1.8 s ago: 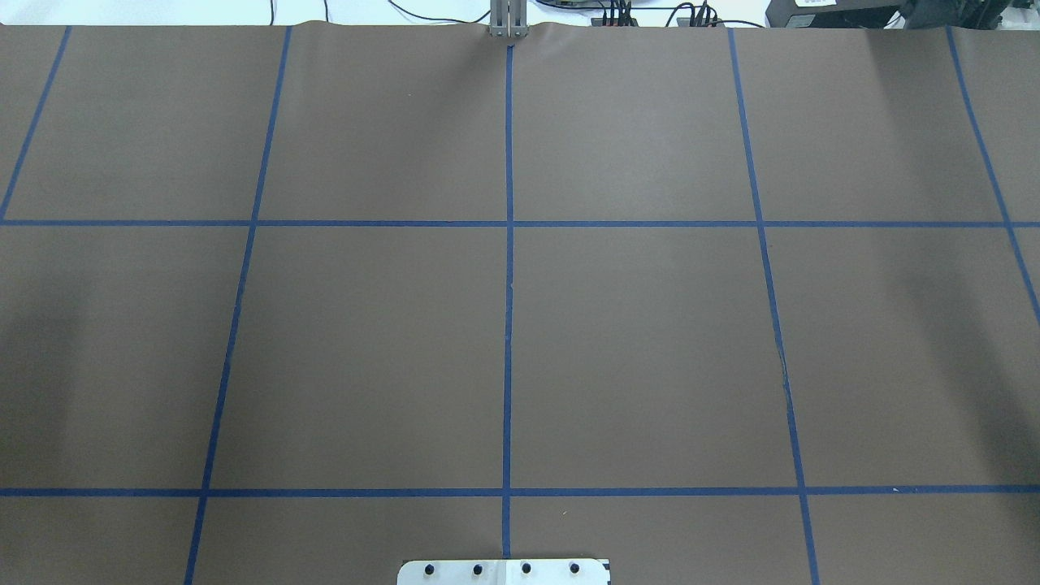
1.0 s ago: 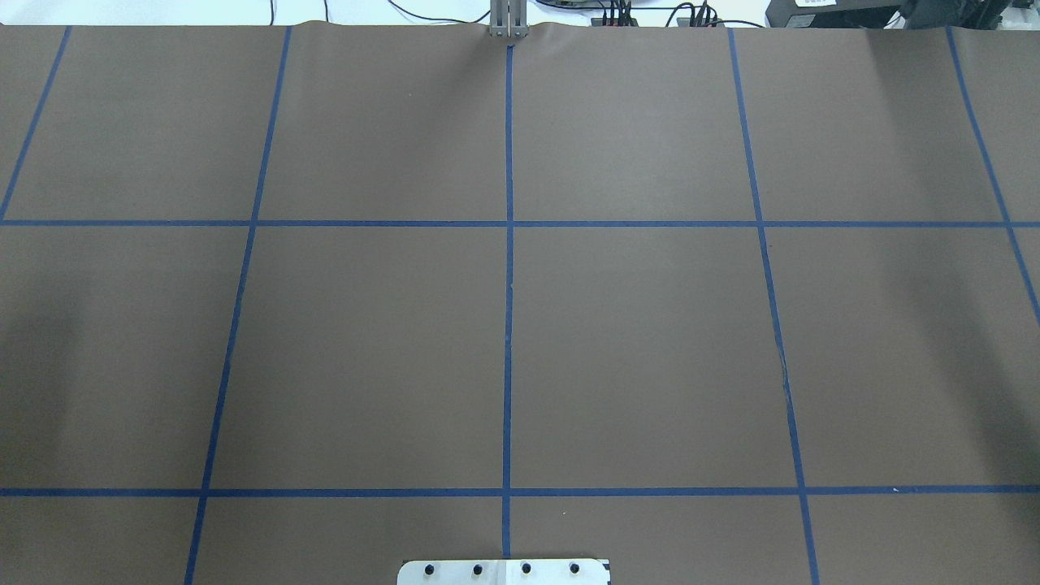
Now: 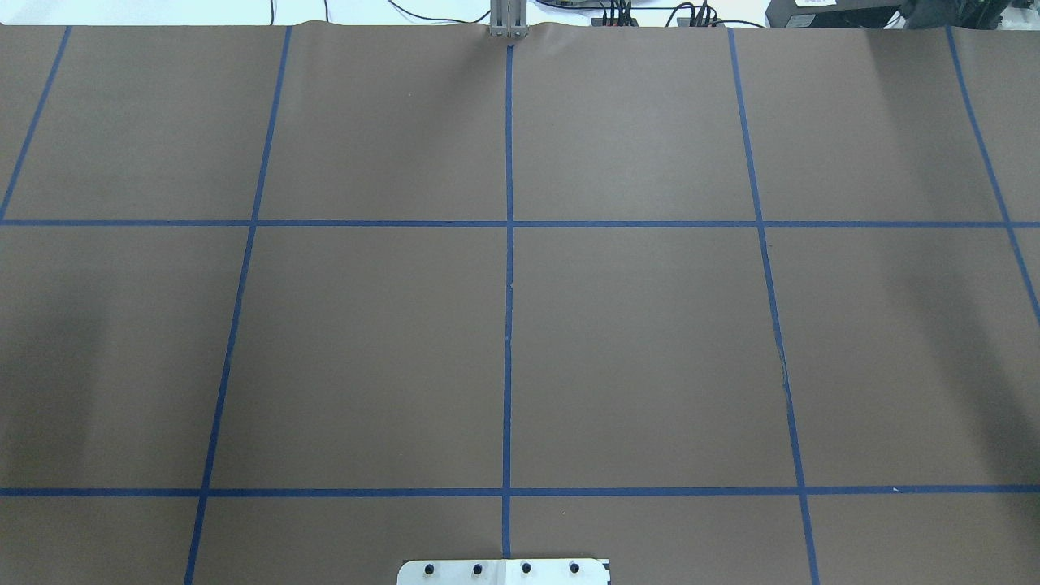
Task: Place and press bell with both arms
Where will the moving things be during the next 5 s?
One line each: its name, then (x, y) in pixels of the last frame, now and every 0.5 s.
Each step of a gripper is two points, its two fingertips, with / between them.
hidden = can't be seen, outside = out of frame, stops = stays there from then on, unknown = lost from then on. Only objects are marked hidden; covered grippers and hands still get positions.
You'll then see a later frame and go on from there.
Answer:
light blue bell: hidden hidden hidden hidden (429, 303) (501, 291) (513, 289) stops
robot's left gripper: outside outside outside (191, 343)/(236, 354) (425, 292)/(469, 296) (484, 293)/(526, 292) (492, 293)/(534, 292) (493, 291)/(534, 289) (490, 290)/(532, 289) (482, 285)/(539, 283) (468, 261)/(528, 255)

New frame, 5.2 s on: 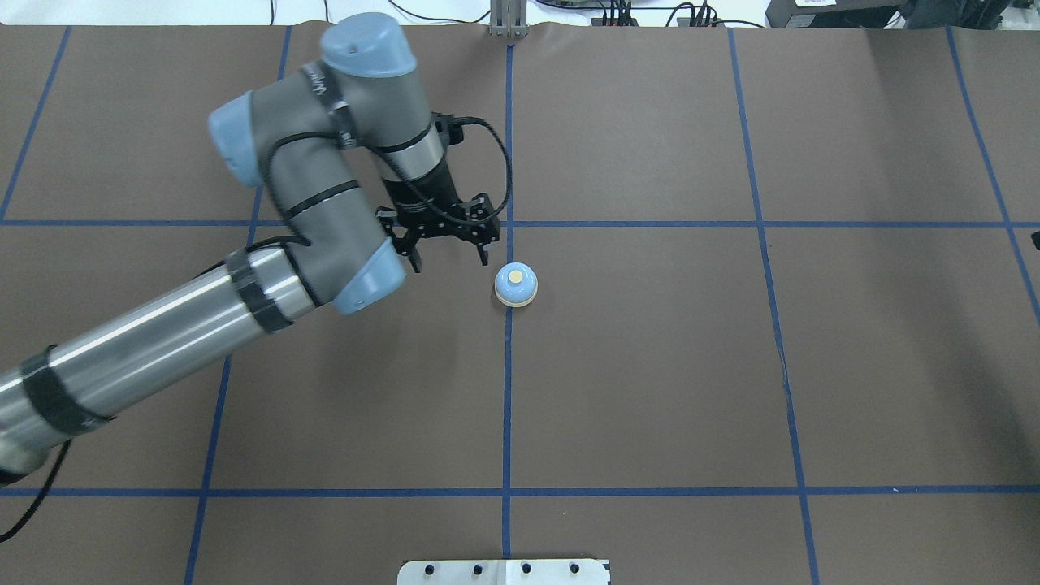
robot's left gripper: (421, 268)/(481, 263) (237, 295)/(293, 293) (114, 292)/(168, 289) (27, 286)/(81, 286) (15, 285)/(70, 286) (15, 286)/(70, 286) (15, 286)/(70, 286) (15, 287)/(70, 287) (15, 286)/(71, 286) (14, 284)/(70, 284) outside/(34, 267)
robot's right gripper: (1034, 246)/outside (882, 237)/(935, 234) (676, 290)/(682, 290) (517, 281)/(517, 281) (501, 270)/(501, 270) (515, 272)/(515, 272) (519, 275)/(519, 275) (518, 278)/(518, 278) (517, 266)/(517, 266) (590, 256)/(590, 256) (781, 237)/(781, 237)

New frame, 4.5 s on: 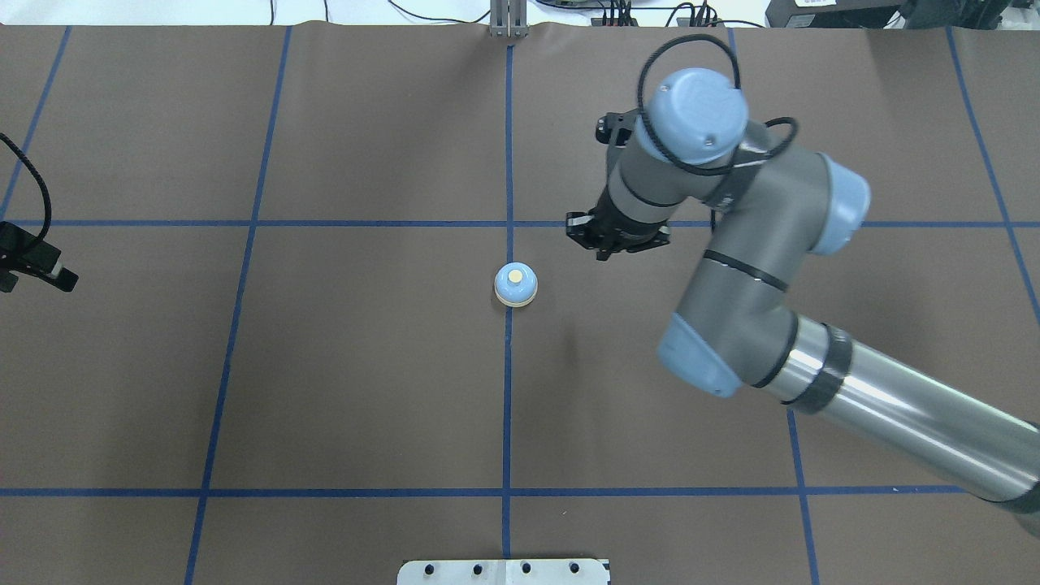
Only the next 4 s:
robot's left gripper: (14, 284)/(69, 284) outside/(31, 266) outside outside outside outside outside outside outside
robot's right gripper: (596, 255)/(596, 255) (790, 236)/(791, 236) (1028, 224)/outside outside outside outside outside outside outside

